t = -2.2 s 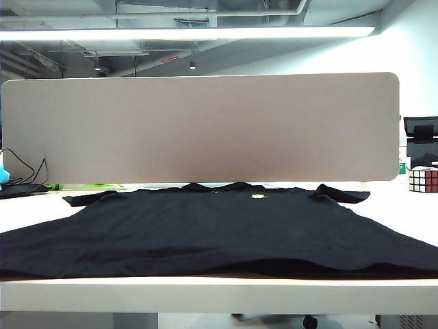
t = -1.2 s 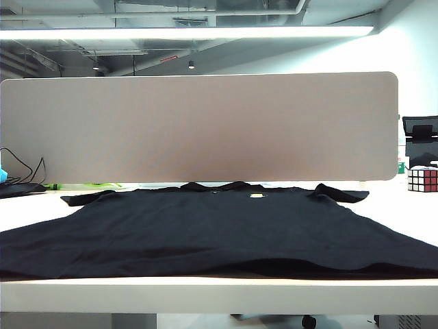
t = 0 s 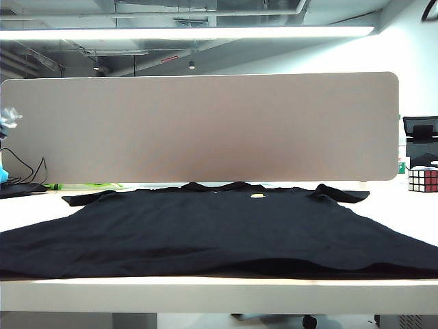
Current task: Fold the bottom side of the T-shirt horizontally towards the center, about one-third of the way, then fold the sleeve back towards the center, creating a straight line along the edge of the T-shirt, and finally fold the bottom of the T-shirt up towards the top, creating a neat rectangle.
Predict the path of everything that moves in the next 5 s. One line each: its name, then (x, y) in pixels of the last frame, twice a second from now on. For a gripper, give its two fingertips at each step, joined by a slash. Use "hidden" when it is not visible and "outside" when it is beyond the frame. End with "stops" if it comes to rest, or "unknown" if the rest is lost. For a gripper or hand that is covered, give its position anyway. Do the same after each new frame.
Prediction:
robot's left gripper: (3, 135)/(6, 132) outside outside outside outside outside outside outside outside outside outside
robot's right gripper: outside outside outside outside outside outside outside outside (437, 250)/outside (436, 251)/outside outside

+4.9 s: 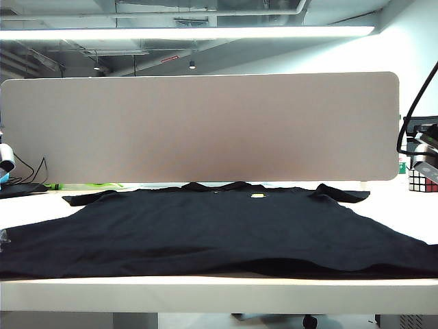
black collared T-shirt: (220, 234) (214, 237) (214, 240) (220, 216) (218, 193) (213, 221) (211, 225) (211, 225) (211, 225) (207, 226) (207, 226)
robot's left gripper: outside outside outside outside (48, 99)/(51, 96) (73, 165)/(76, 163) (11, 177)/(33, 168) (14, 221)/(36, 212) (5, 221)/(27, 214) (1, 219)/(24, 213) outside/(20, 210)
robot's right gripper: outside outside outside outside (411, 76)/(413, 77) (353, 158)/(354, 159) (413, 149)/outside (423, 191)/outside (418, 203)/outside stops

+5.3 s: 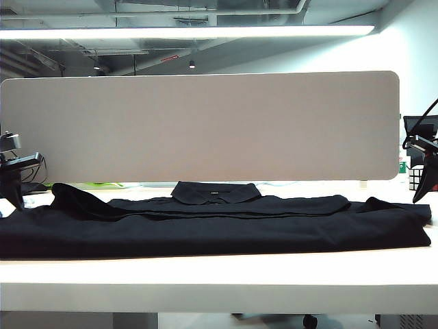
robot's left gripper: (2, 221)/(25, 214) (22, 222)/(43, 215) (41, 220)/(48, 217) (49, 216)/(51, 215) (81, 146)/(83, 145) (147, 178)/(149, 177) (102, 184)/(121, 177) outside/(13, 200) outside/(2, 253) outside/(15, 250) (9, 262)/(13, 260)
robot's right gripper: (416, 202)/outside (396, 207)/(422, 220) (388, 212)/(404, 220) (396, 216)/(398, 217) (372, 173)/(373, 174) (275, 178)/(276, 179) (274, 163)/(301, 179) (379, 169)/(413, 188) (401, 213)/outside (398, 225)/(435, 245) (402, 242)/(404, 244)

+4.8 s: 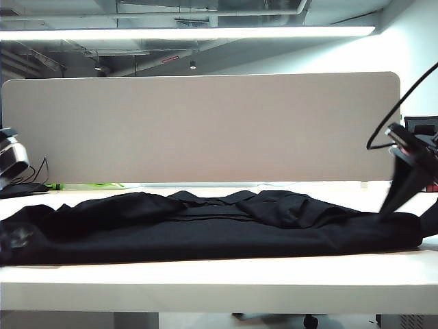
black collared T-shirt: (209, 230) (206, 208) (205, 196) (209, 227) (208, 245) (207, 244) (207, 244) (208, 244) (211, 243) (223, 172) (216, 177)
robot's left gripper: outside/(8, 261) (14, 205)/(17, 202) (27, 82)/(29, 80) (87, 106)/(89, 103) (26, 171)/(35, 163) (19, 240)/(59, 199) outside/(42, 244) (36, 328)/(85, 283) (94, 303)/(99, 299) (139, 87)/(141, 83) (105, 118)/(107, 115)
robot's right gripper: (382, 228)/(408, 247) (409, 175)/(411, 176) (405, 112)/(407, 113) (348, 111)/(349, 112) (356, 125)/(357, 126) (341, 120)/(343, 121) (340, 119)/(341, 120) (339, 118)/(340, 119) (339, 118)/(340, 119) (333, 104)/(334, 105) (312, 106)/(313, 106)

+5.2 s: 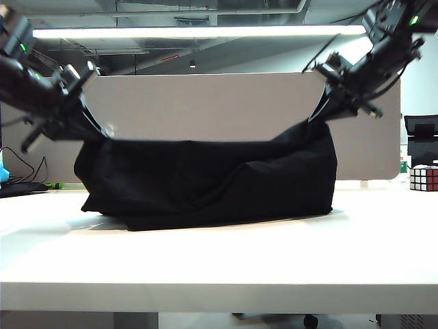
black collared T-shirt: (212, 180) (205, 185) (194, 188) (189, 193) (186, 199) stops
robot's left gripper: (107, 140)/(109, 138) (101, 172)/(103, 171) (67, 181)/(69, 179) (23, 174)/(44, 163) (34, 115)/(36, 114) (12, 73)/(14, 71) outside/(0, 37) outside/(2, 30) outside outside outside
robot's right gripper: (311, 120)/(312, 121) (305, 149)/(306, 149) (302, 159)/(303, 159) (304, 135)/(322, 144) (312, 101)/(312, 102) (313, 62)/(314, 62) outside outside outside outside outside

